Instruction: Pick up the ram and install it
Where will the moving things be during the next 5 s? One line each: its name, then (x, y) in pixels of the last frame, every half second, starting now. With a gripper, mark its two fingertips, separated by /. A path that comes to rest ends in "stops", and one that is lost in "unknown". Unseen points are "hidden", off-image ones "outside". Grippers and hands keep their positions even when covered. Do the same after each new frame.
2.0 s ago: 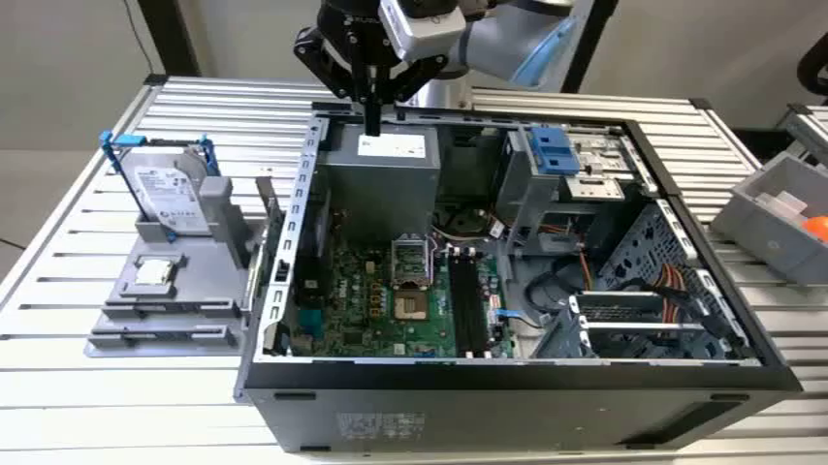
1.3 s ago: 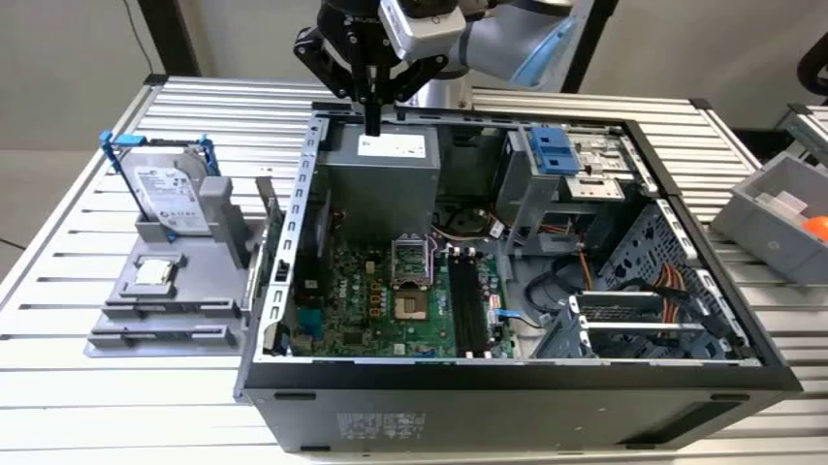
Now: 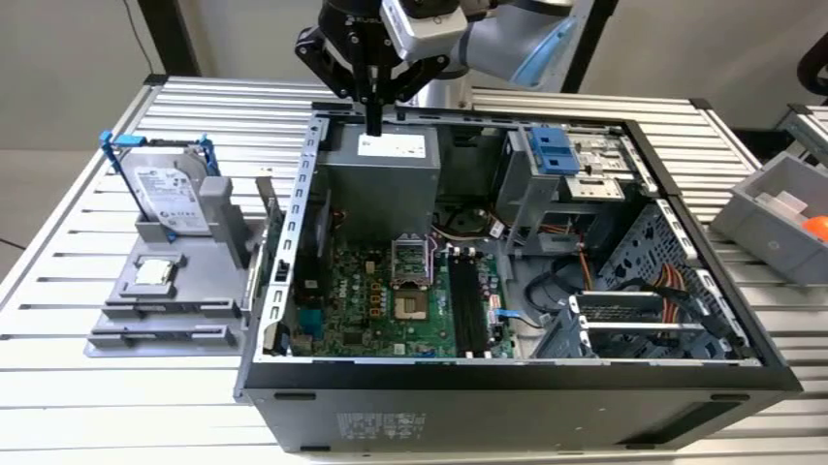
gripper: (374, 132)/(374, 132) (373, 133)/(373, 133) (372, 133)/(372, 133) (371, 133)/(371, 133) (366, 131)/(366, 131) (364, 130)/(364, 130) (362, 129)/(362, 129) stops

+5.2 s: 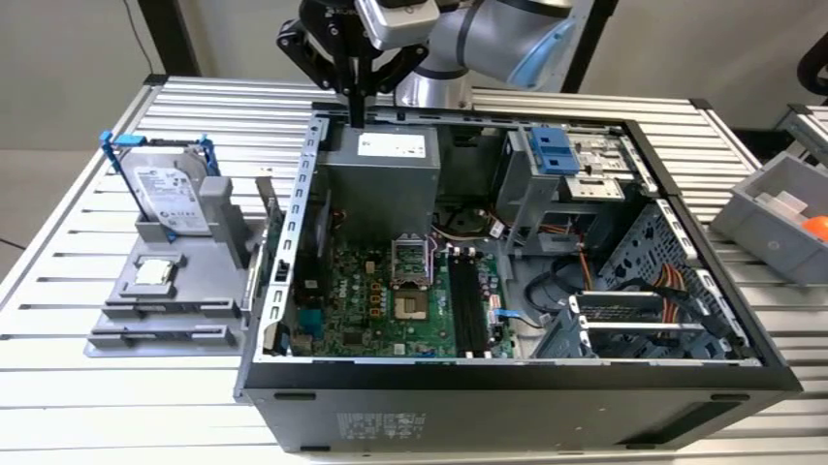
gripper: (358, 124)/(358, 124) (357, 123)/(357, 123) (357, 123)/(357, 123) (357, 122)/(357, 122) (357, 121)/(357, 121) (356, 120)/(356, 120) (356, 119)/(356, 119) (354, 119)/(354, 119) (349, 117)/(349, 117) (340, 117)/(340, 117) (327, 116)/(327, 116)

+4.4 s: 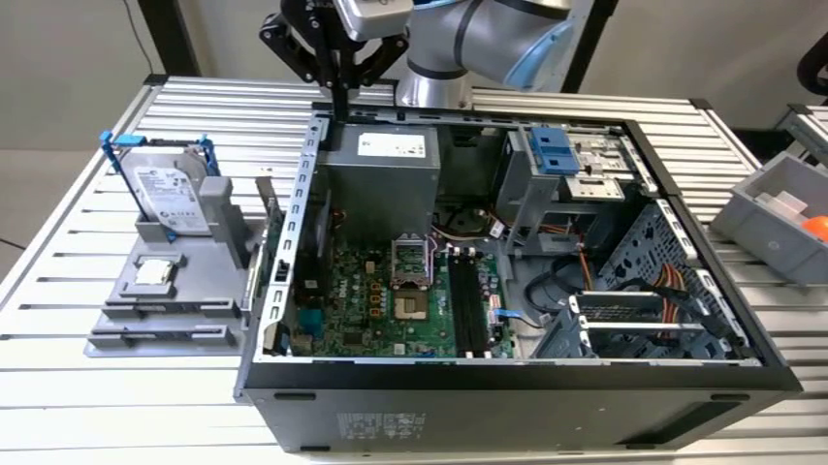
gripper: (342, 117)/(342, 117) (330, 116)/(330, 116) (322, 116)/(322, 116) (317, 115)/(317, 115) (310, 114)/(310, 114) (301, 114)/(301, 114) (292, 113)/(292, 113) (284, 112)/(284, 112) (275, 112)/(275, 112) (267, 112)/(267, 112) (256, 111)/(256, 111)

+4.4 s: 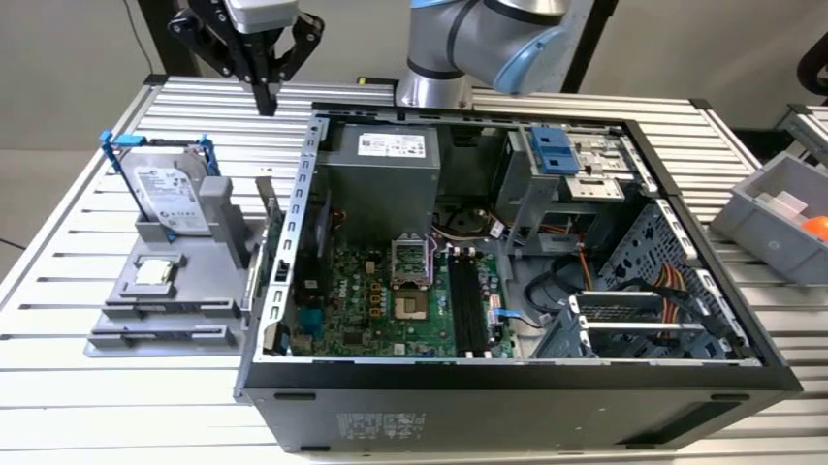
gripper: (268, 112)/(268, 112) (258, 111)/(258, 111) (248, 111)/(248, 111) (239, 110)/(239, 110) (230, 110)/(230, 110) (221, 109)/(221, 109) (213, 109)/(213, 109) (205, 108)/(205, 108) (197, 107)/(197, 107) (189, 107)/(189, 107) (181, 106)/(181, 106)

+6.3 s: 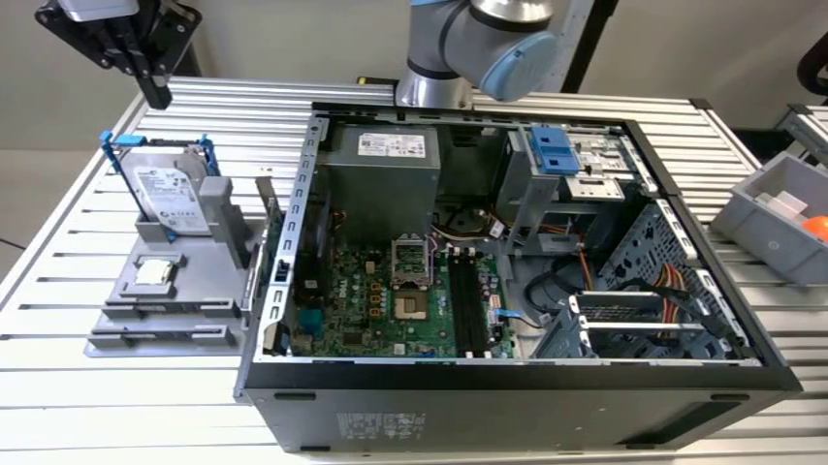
gripper: (161, 104)/(161, 104) (157, 103)/(157, 103) (156, 103)/(156, 103) (156, 103)/(156, 103) (151, 103)/(151, 103) (146, 105)/(146, 105) (143, 109)/(143, 109) (139, 115)/(139, 115) (135, 121)/(135, 121) (130, 127)/(130, 127) (126, 133)/(126, 133)

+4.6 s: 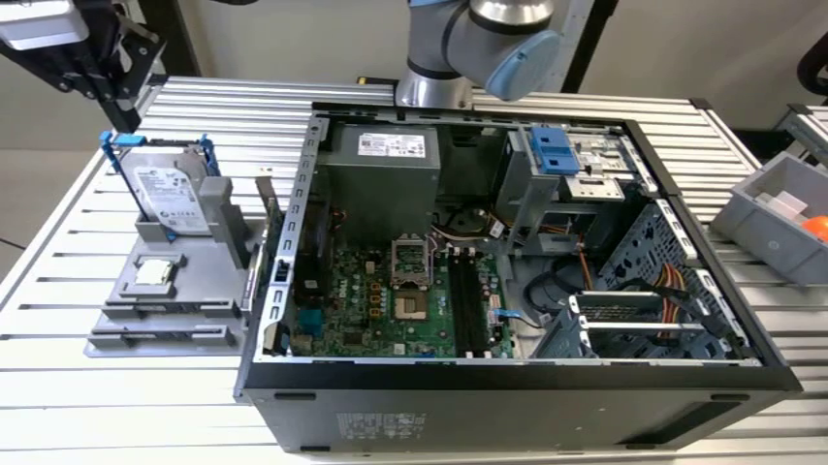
gripper: (129, 129)/(129, 129) (125, 134)/(125, 134) (121, 141)/(121, 141) (117, 147)/(117, 147) (113, 153)/(113, 153) (108, 161)/(108, 161) (104, 168)/(104, 168) (100, 175)/(100, 175) (96, 180)/(96, 180) (93, 186)/(93, 186) (89, 192)/(89, 192)

